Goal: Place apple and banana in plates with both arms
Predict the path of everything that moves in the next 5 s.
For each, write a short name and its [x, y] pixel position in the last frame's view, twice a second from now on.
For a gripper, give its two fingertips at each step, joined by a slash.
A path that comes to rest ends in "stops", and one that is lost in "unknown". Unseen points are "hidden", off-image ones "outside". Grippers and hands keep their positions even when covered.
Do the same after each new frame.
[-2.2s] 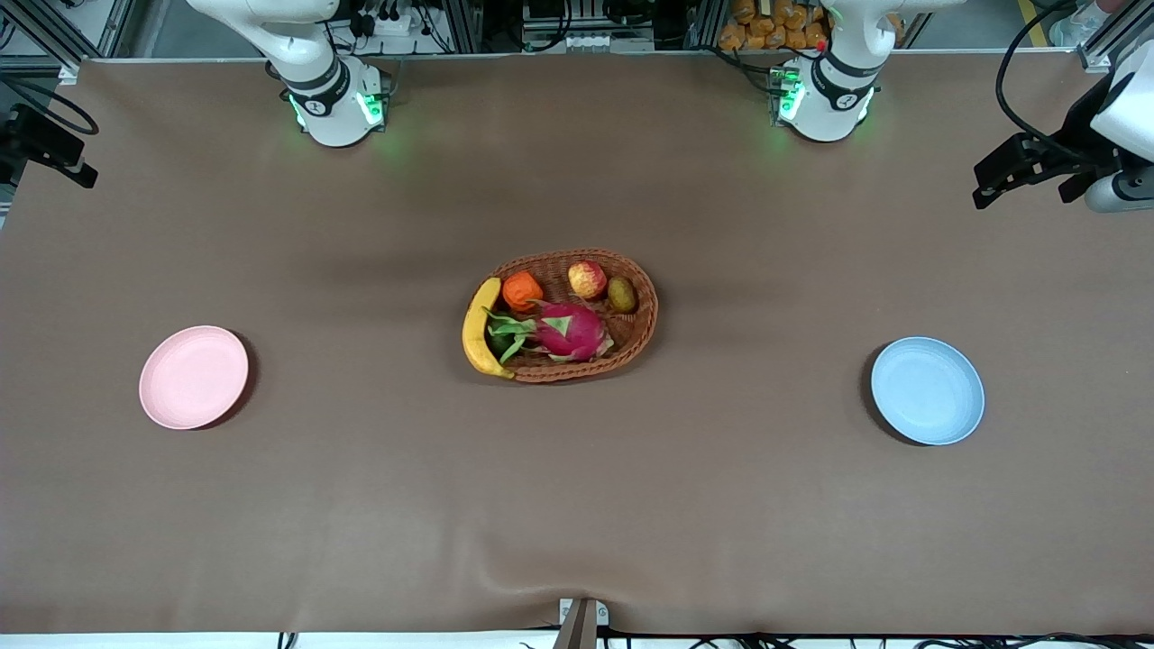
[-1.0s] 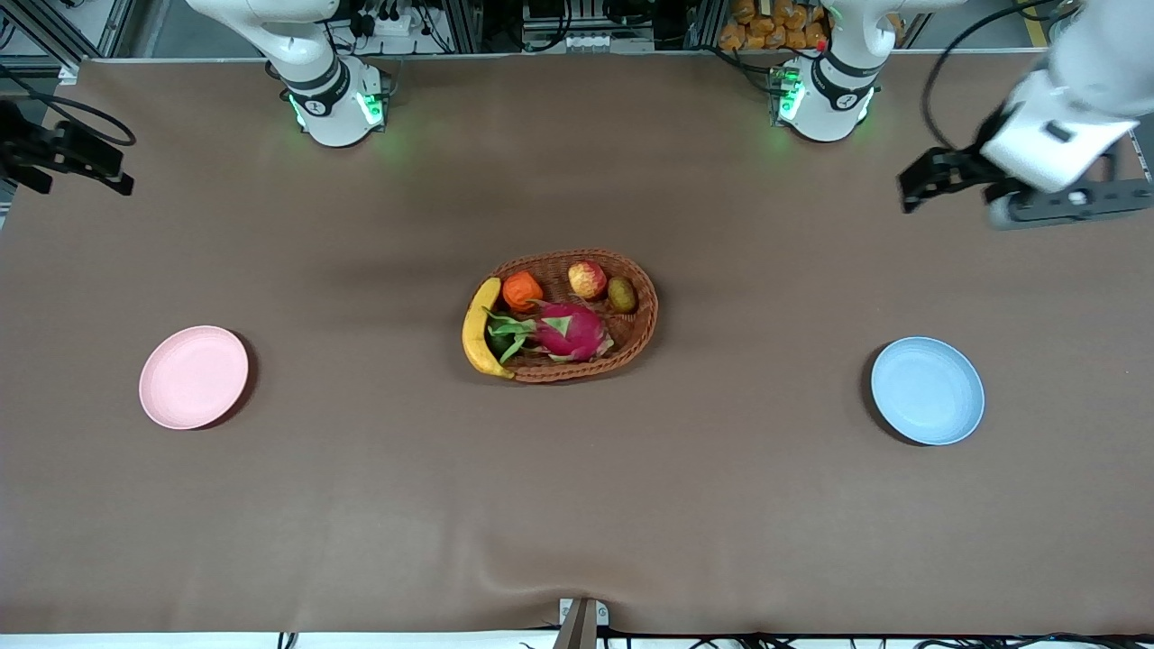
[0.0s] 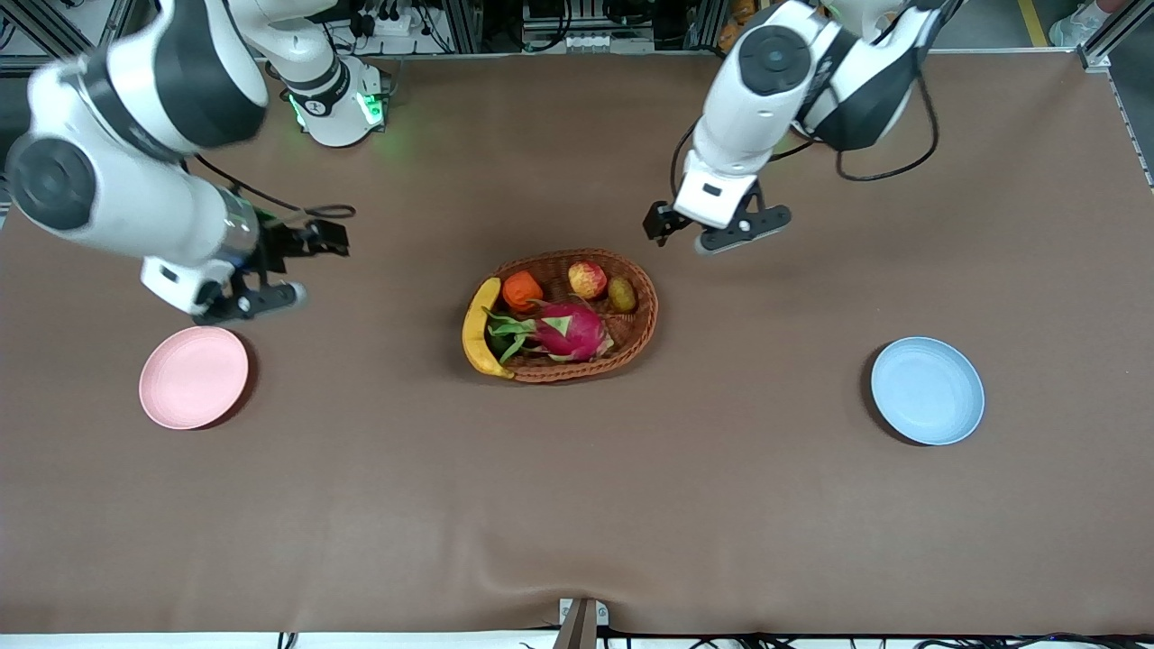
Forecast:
yellow banana: [480, 330] [480, 330] [480, 330] [480, 330] [480, 330] [479, 329] [475, 326] [462, 321] [380, 319] [298, 320] [216, 321]
red-yellow apple: [586, 279] [586, 279] [587, 281] [588, 284] [588, 287] [589, 295] [600, 311] [633, 315] [702, 334] [780, 348] [857, 363]
robot's left gripper: [661, 240]/[712, 223] [608, 259]/[655, 239] [581, 275]/[622, 252] [574, 286]/[611, 261] [568, 287]/[601, 266] [568, 296]/[595, 277] [578, 312]/[607, 292] [611, 315]/[645, 294] [682, 336]/[719, 317] [769, 364]/[809, 350] [852, 370]/[893, 365]
robot's right gripper: [286, 265]/[344, 249] [366, 304]/[417, 288] [415, 313]/[465, 300] [425, 328]/[474, 319] [446, 336]/[493, 329] [458, 337]/[487, 334] [462, 340]/[482, 338] [454, 327]/[476, 325] [356, 324]/[379, 324] [218, 327]/[241, 326] [154, 322]/[175, 321]

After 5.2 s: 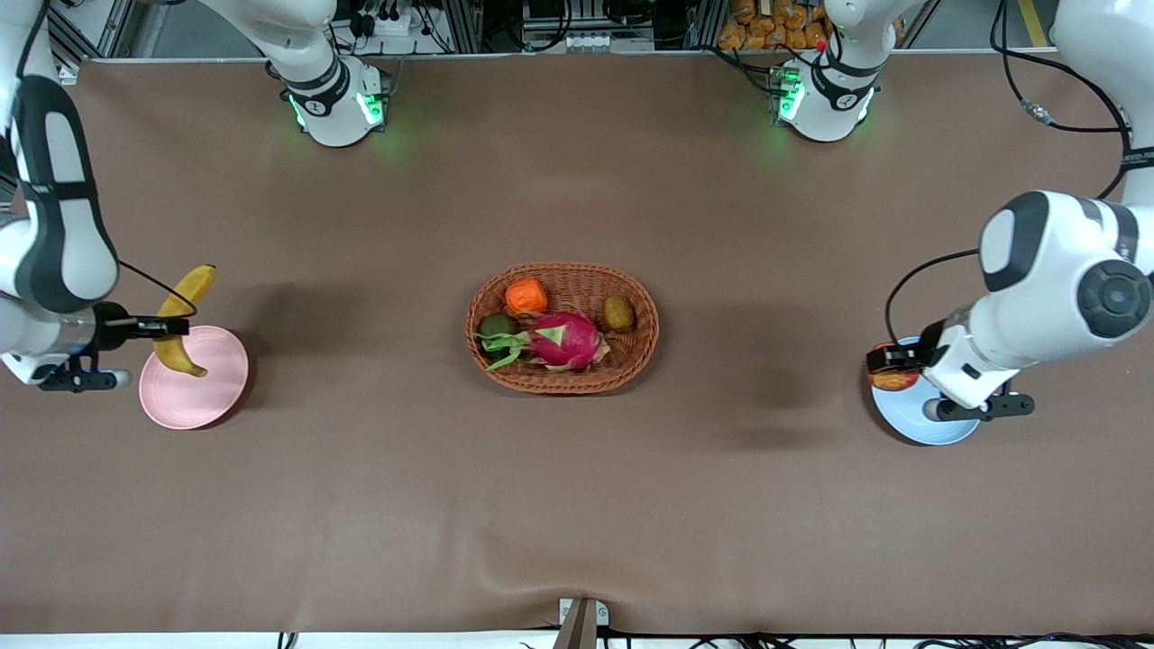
yellow banana: [179, 321] [187, 336] [188, 346] [190, 356] [186, 371] stops
red-yellow apple: [893, 370] [912, 370] [920, 370] [926, 373] [918, 377] [920, 379] [920, 387] [920, 398] [920, 408] [920, 418] [920, 418]
robot's left gripper: [873, 368]/[913, 365] [901, 369]/[937, 370] [910, 366]/[938, 372] [926, 368]/[942, 377] [918, 374]/[929, 382] [919, 375]/[929, 384] [926, 374]/[937, 387] [950, 376]/[960, 392] [971, 374]/[994, 388] [933, 337]/[984, 343] [944, 289]/[1010, 291]
robot's right gripper: [167, 330]/[187, 329] [179, 347]/[198, 345] [178, 356]/[196, 354] [164, 364]/[195, 360] [122, 376]/[168, 368] [49, 354]/[111, 339] [29, 289]/[99, 280] [60, 243]/[131, 243] [17, 232]/[91, 234] [5, 213]/[82, 215] [5, 213]/[82, 215]

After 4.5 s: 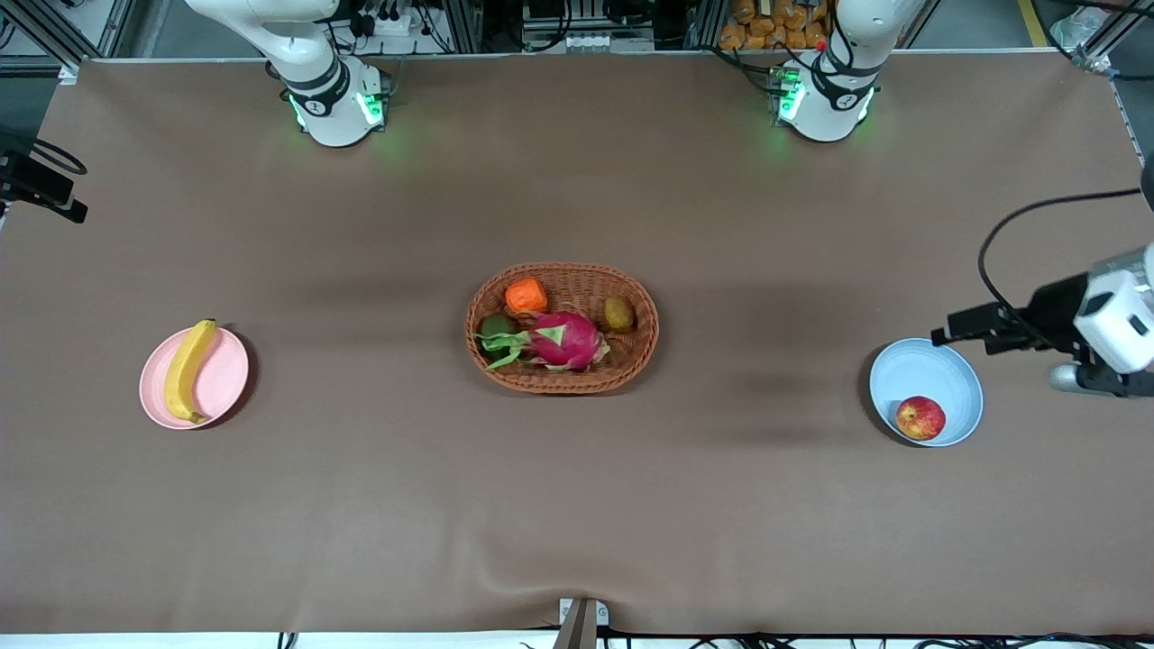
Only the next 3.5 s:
robot's left gripper: [936, 341]/[985, 347] [940, 292]/[1007, 294] [965, 284]/[1034, 284] [963, 283]/[1034, 283] [952, 257]/[1035, 254] [971, 228]/[1052, 226] [972, 207]/[1052, 205] [978, 204]/[1058, 202]

